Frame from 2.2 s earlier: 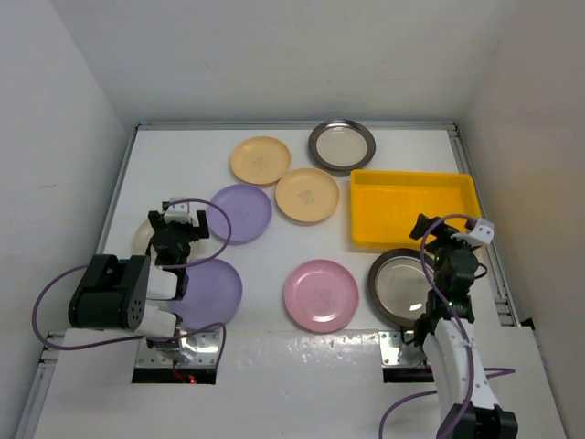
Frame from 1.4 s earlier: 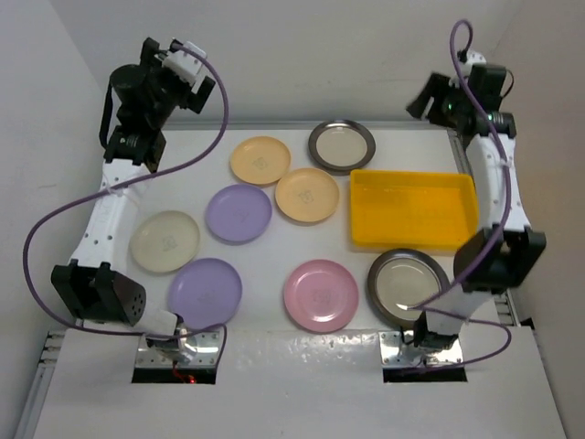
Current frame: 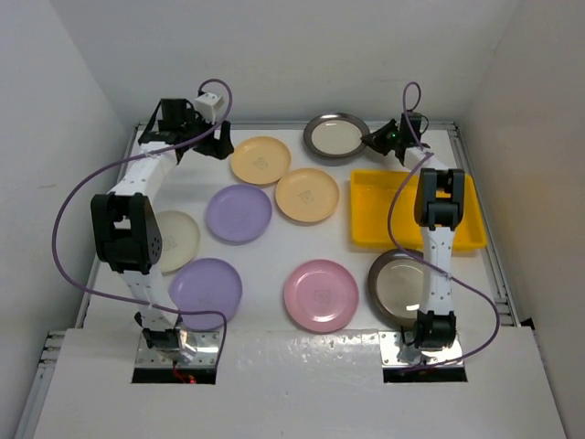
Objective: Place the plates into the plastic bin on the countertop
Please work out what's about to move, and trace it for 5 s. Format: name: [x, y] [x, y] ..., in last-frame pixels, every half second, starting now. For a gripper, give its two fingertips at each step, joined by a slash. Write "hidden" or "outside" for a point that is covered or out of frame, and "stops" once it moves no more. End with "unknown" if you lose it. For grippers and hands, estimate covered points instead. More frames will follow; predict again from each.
metal-rimmed plate: [336, 135] [382, 149] [408, 177] [409, 192] [409, 199] stops
metal-rimmed plate: [409, 287] [409, 287] [409, 287] [409, 287] [409, 287] [409, 287] [409, 287] [411, 286] [413, 285] [409, 283] [402, 269]
yellow plastic bin: [417, 210] [417, 210] [416, 210] [415, 207] [415, 206] [414, 202] [414, 200] [414, 200] [414, 200] [414, 200] [414, 195]
robot's left gripper: [211, 140]/[233, 149] [213, 141]/[234, 152] [219, 148]/[238, 159] [220, 153]/[239, 163] [220, 158]/[239, 169] [220, 159]/[238, 171] [210, 157]/[232, 170] [211, 182]/[235, 200] [213, 185]/[237, 205] [221, 191]/[244, 211] [222, 191]/[244, 211]
robot's right gripper: [365, 138]/[365, 139] [414, 138]/[415, 139] [443, 198]/[443, 199] [438, 202]/[438, 203] [440, 213]/[441, 214] [433, 190]/[448, 211] [450, 204]/[473, 230] [426, 275]/[445, 304] [428, 274]/[444, 304] [453, 280]/[466, 313] [423, 292]/[426, 301]

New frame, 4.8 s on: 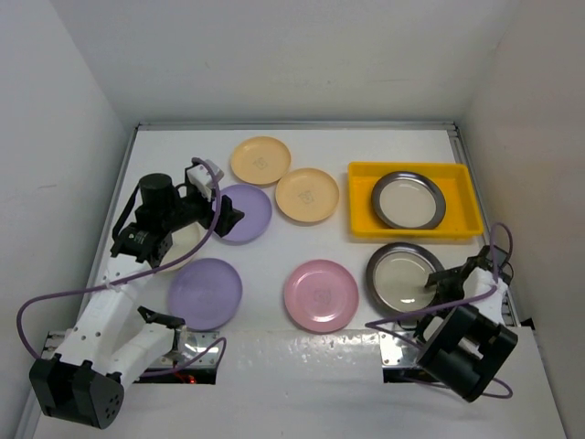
metal-rimmed plate: [409, 201] [409, 192] stops
metal-rimmed plate: [406, 280] [395, 256] [384, 257] [373, 238] [384, 205] [410, 185] [409, 184] [409, 185] [410, 185] stops
yellow plastic bin: [414, 200] [413, 189] [413, 189] [413, 189] [413, 188] [412, 187] [411, 186] [411, 186] [413, 185] [414, 189] [414, 190]
robot's left gripper: [222, 193]/[244, 213] [222, 191]/[244, 211] [223, 191]/[245, 212] [225, 188]/[247, 208] [231, 180]/[252, 198] [234, 180]/[254, 196] [233, 181]/[253, 196] [231, 181]/[251, 198] [228, 184]/[249, 202] [226, 187]/[247, 204] [195, 194]/[221, 206]
robot's right gripper: [428, 287]/[436, 311] [415, 283]/[416, 286] [405, 274]/[406, 275] [396, 263]/[397, 264] [420, 200]/[420, 201] [431, 198]/[432, 201] [411, 186]/[439, 201] [374, 180]/[398, 183] [348, 203]/[361, 202] [354, 219]/[361, 218] [343, 209]/[350, 208]

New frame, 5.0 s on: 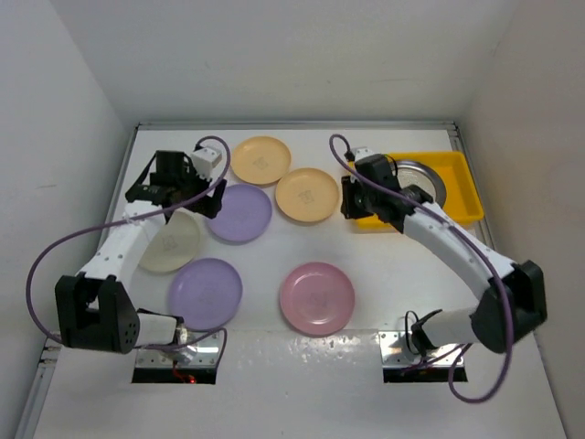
pink plate: [317, 299] [317, 301] [342, 211] [390, 189] [410, 189] stops
cream plate: [165, 241] [165, 241] [165, 241] [165, 241] [162, 241] [144, 218] [252, 182] [281, 190] [327, 176] [418, 176] [412, 187]
robot's left gripper: [195, 194]/[221, 206] [170, 244]/[194, 260] [135, 228]/[165, 234] [105, 237]/[135, 232] [127, 251]/[142, 248] [119, 229]/[119, 229] [233, 144]/[233, 144] [263, 167]/[263, 167] [239, 155]/[261, 171] [203, 185]/[228, 191] [194, 190]/[219, 198]
robot's right gripper: [343, 209]/[350, 208] [346, 293]/[358, 289] [368, 223]/[369, 223] [431, 204]/[432, 204] [424, 197]/[447, 210] [401, 180]/[428, 187] [293, 158]/[319, 153] [310, 190]/[324, 187] [362, 177]/[363, 177] [435, 198]/[436, 199] [427, 184]/[448, 199]

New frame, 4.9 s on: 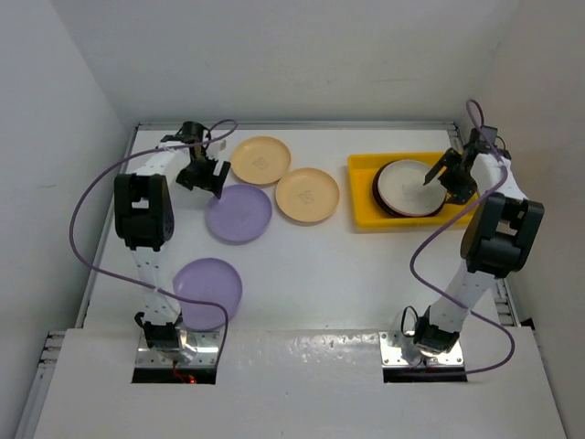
purple plate: [239, 213] [238, 206] [257, 189] [269, 180] [361, 154] [408, 173] [413, 183] stops
purple plate: [205, 294] [205, 294] [205, 294] [205, 294] [205, 294] [205, 294] [205, 294] [205, 288] [252, 216] [279, 195] [383, 154]
robot's left gripper: [194, 189]/[220, 197] [216, 201]/[216, 201] [242, 159]/[242, 159] [246, 160]/[246, 160] [226, 156]/[247, 172] [196, 187]/[219, 199] [182, 253]/[196, 270] [190, 266]/[190, 266] [230, 195]/[230, 195] [235, 193]/[236, 193] [198, 176]/[221, 187]
robot's right gripper: [426, 185]/[446, 201] [413, 168]/[438, 177] [297, 183]/[318, 176] [299, 176]/[302, 175] [379, 165]/[382, 166] [430, 190]/[433, 193] [432, 188]/[461, 202] [424, 182]/[454, 190] [290, 203]/[315, 194] [289, 196]/[290, 196] [416, 166]/[417, 166]

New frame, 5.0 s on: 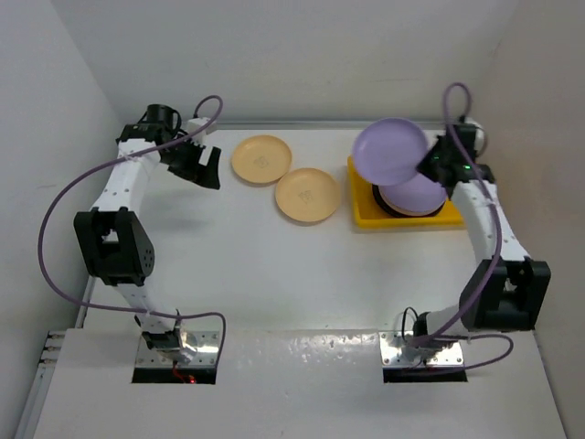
purple plate: [390, 152] [414, 181] stops
orange plate: [307, 195] [307, 195] [307, 195] [307, 195] [304, 192] [291, 203] [405, 161] [419, 176] [413, 179] stops
orange plate: [261, 159] [261, 159] [261, 159] [261, 159] [258, 157] [257, 156] [257, 155] [257, 155] [257, 155] [266, 164] [279, 182]
robot's left gripper: [198, 176]/[220, 187] [193, 180]/[216, 188] [193, 186]/[216, 193] [194, 189]/[217, 197] [193, 190]/[215, 197] [194, 189]/[216, 197] [192, 189]/[214, 197] [190, 188]/[213, 195] [218, 154]/[241, 157] [242, 159]/[242, 159] [264, 158]/[264, 158]
robot's right gripper: [417, 166]/[418, 166] [433, 186]/[449, 200] [397, 167]/[423, 176] [315, 202]/[337, 210] [322, 208]/[331, 213] [324, 203]/[325, 204] [439, 167]/[439, 168] [442, 183]/[457, 196] [441, 174]/[468, 189] [424, 167]/[453, 179] [322, 183]/[345, 178]

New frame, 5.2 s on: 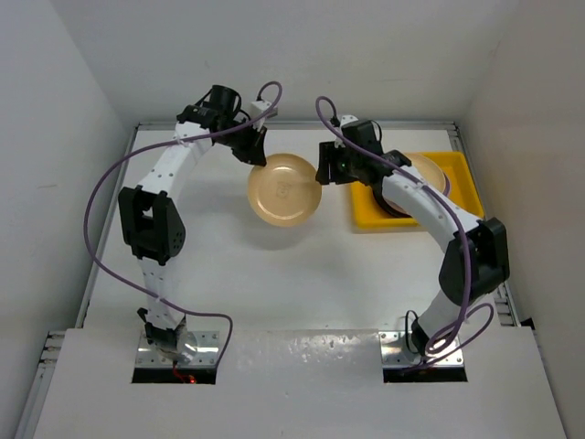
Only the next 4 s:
orange plate: [284, 189] [284, 195] [290, 193] [350, 168] [416, 168] [414, 178] stops
robot's left gripper: [266, 163]/[266, 163] [269, 167]/[269, 167] [270, 167]/[271, 168] [258, 158]/[274, 171] [245, 159]/[263, 171] [244, 162]/[263, 174] [243, 164]/[261, 176] [242, 163]/[260, 175] [195, 183]/[219, 194]
robot's right gripper: [319, 176]/[335, 174] [319, 183]/[322, 183] [317, 190]/[318, 190] [376, 173]/[377, 173] [443, 189]/[445, 192] [443, 187]/[458, 200] [437, 199]/[441, 204] [447, 184]/[467, 205] [461, 220]/[485, 251]

